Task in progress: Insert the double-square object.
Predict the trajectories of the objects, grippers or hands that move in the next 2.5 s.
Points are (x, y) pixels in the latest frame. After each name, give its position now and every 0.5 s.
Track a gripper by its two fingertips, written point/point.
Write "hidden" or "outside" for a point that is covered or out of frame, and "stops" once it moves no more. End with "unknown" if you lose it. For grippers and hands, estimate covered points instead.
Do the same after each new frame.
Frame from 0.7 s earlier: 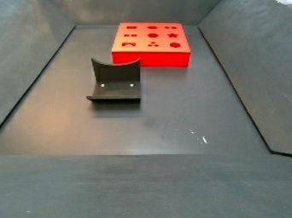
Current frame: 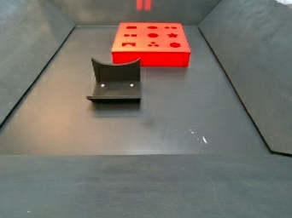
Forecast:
red double-square peg: (144, 2) (135, 8) (129, 13) (128, 18) (131, 22) (128, 32)
robot gripper: outside outside (120, 7)/(137, 7) (119, 13)/(135, 13) (122, 18)/(139, 18) (121, 28)/(135, 28)

